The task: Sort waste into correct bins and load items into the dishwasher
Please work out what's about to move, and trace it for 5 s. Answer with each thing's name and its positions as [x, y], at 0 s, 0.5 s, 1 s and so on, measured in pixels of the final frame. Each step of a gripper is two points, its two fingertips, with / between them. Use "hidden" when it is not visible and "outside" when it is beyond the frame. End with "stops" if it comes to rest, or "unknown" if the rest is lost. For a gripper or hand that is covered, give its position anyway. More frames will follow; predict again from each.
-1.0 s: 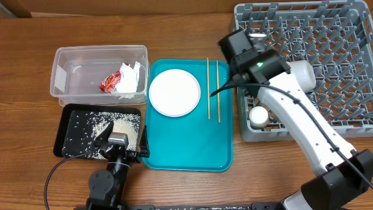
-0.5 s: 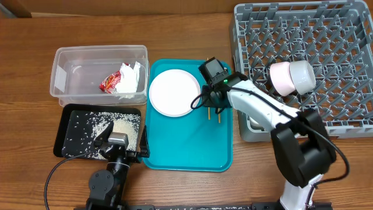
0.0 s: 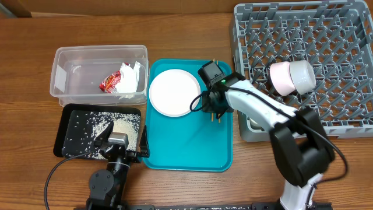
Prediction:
wooden chopstick: [213, 90] [234, 82] [251, 76] [251, 76] [251, 76] [251, 76] [251, 76] [251, 76] [251, 76] hidden hidden
wooden chopstick: [218, 91] [218, 91] [218, 91] [218, 91] [228, 87] [240, 82] [252, 77] [252, 77] [252, 77] hidden hidden
pale pink round plate: [175, 93] [175, 93] [175, 93] [175, 93] [175, 93] [175, 93] [175, 93] [175, 93] [176, 94] [188, 79] [234, 45]
robot's right gripper: [214, 107]/[214, 107] [254, 65]/[254, 65] [240, 78]/[252, 77] [212, 92]/[223, 90] [223, 102]/[224, 102] [243, 64]/[243, 64] [246, 75]/[256, 74] [202, 79]/[215, 79] [198, 97]/[207, 99] [209, 97]/[209, 97] [299, 46]/[299, 46]

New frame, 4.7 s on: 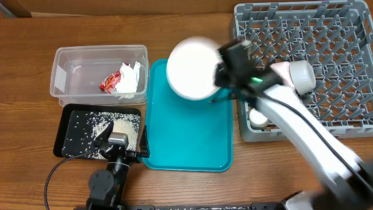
pale pink round plate: [195, 68] [260, 30] [278, 22] [273, 30] [273, 35] [271, 37] stops
robot's right gripper: [231, 69]/[231, 69] [315, 43]/[315, 43] [299, 30]/[299, 30] [296, 34]/[296, 33] [279, 35]/[291, 34] [217, 62]/[241, 51] [189, 119]/[219, 98] [251, 83]/[292, 72] [262, 103]/[297, 94] [261, 128]/[292, 121] [259, 122]/[289, 115]

